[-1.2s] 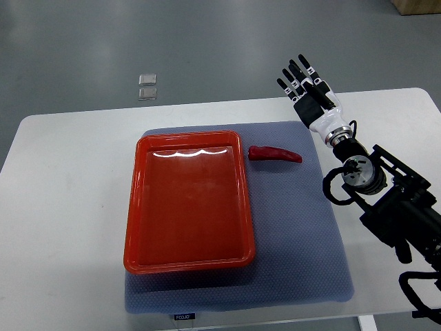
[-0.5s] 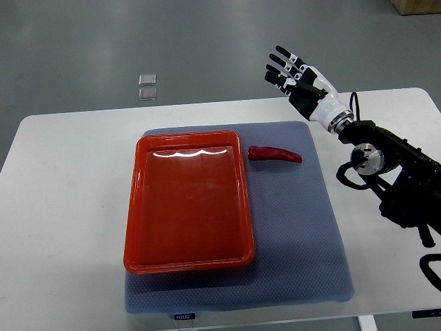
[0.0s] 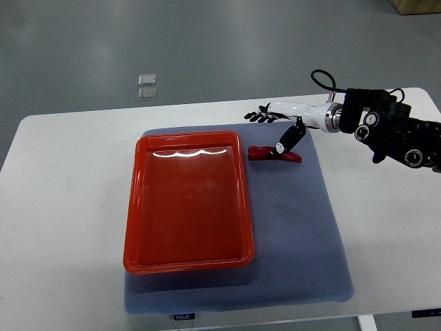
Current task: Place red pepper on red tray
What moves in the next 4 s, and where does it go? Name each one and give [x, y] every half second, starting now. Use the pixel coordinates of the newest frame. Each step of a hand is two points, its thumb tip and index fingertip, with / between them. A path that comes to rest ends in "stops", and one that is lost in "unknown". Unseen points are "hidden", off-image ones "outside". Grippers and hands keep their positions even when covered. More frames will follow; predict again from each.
red pepper: [274, 154] [275, 154] [275, 154] [274, 150] [258, 130] [201, 131] [195, 174] [196, 185] [196, 182]
black and white robot hand: [274, 152]/[246, 117] [275, 159]/[255, 134] [276, 163]/[263, 148] [276, 157]/[265, 145] [261, 137]/[249, 125] [207, 136]/[192, 125] [200, 178]/[186, 168] [201, 187]/[177, 151] [225, 90]/[234, 54]

